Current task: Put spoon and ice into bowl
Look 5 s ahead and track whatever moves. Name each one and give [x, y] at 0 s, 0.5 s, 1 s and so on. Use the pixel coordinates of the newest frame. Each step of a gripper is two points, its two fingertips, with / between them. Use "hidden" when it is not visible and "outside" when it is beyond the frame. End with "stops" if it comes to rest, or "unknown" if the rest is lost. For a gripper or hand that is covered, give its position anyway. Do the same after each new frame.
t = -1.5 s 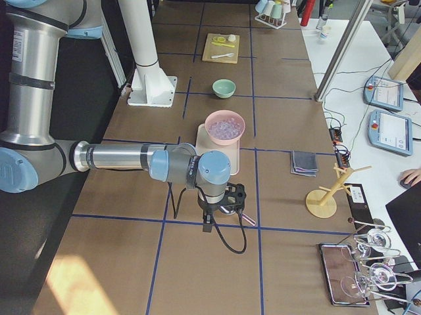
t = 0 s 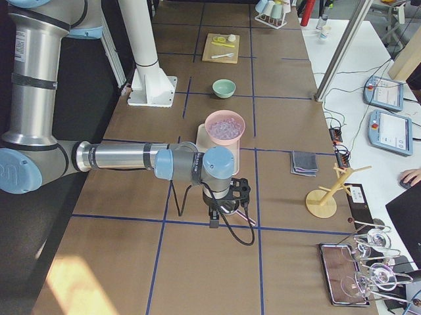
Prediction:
white plastic spoon: [223, 56] [223, 56] [223, 56] [223, 56] [223, 56] [223, 56] [223, 56] [223, 56] [224, 57] [225, 59] [224, 67]
robot's left gripper: outside [234, 6]/[231, 11] [227, 22]/[227, 29] [220, 38]/[221, 45] [221, 46]/[221, 54] [220, 51]/[220, 58] [219, 53]/[219, 59] [218, 56]/[218, 58] [219, 56]/[219, 57] [221, 59]/[221, 60] [220, 66]/[219, 67]

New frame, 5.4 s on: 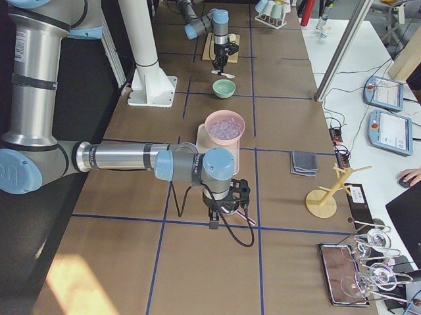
white plastic spoon: [224, 74] [222, 78] [220, 83] [219, 86] [219, 86] [219, 86] [219, 86] hidden hidden hidden hidden
robot's left gripper: [220, 75]/[218, 76] [217, 81]/[215, 83] [218, 78]/[211, 83] [229, 66]/[222, 73] [242, 39]/[237, 44] [242, 11]/[239, 16] outside/[232, 2] outside outside stops
robot's right gripper: [213, 201]/[213, 224] [212, 201]/[212, 225] [213, 200]/[213, 224] [222, 189]/[224, 212] [230, 175]/[233, 197] [241, 150]/[245, 170] [246, 128]/[249, 147] [246, 109]/[248, 125] [235, 111]/[236, 125] [229, 112]/[225, 125] [228, 117]/[223, 127]

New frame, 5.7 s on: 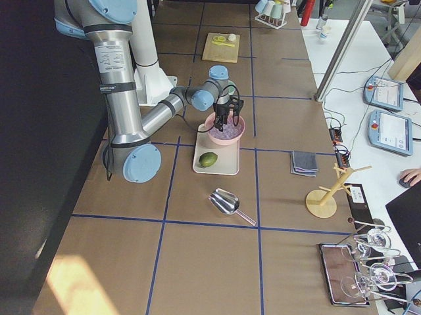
clear ice cube: [220, 130] [221, 121] [222, 112] [222, 104] [222, 96] [222, 89] [222, 89] [222, 91] hidden hidden [222, 92]
robot's right gripper: [225, 124]/[221, 131] [223, 125]/[222, 129] [223, 116]/[222, 119] [221, 96]/[222, 99] [224, 86]/[224, 89] [223, 84]/[223, 87] [222, 85]/[222, 89] [227, 79]/[226, 88] [249, 83]/[249, 94] [270, 111]/[275, 124] [262, 156]/[272, 173]

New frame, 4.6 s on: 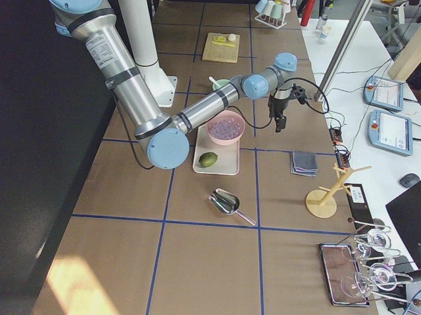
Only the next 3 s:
robot's right gripper: [271, 117]/[277, 130] [260, 163]/[269, 181] [230, 198]/[235, 220] [217, 197]/[219, 220] stops

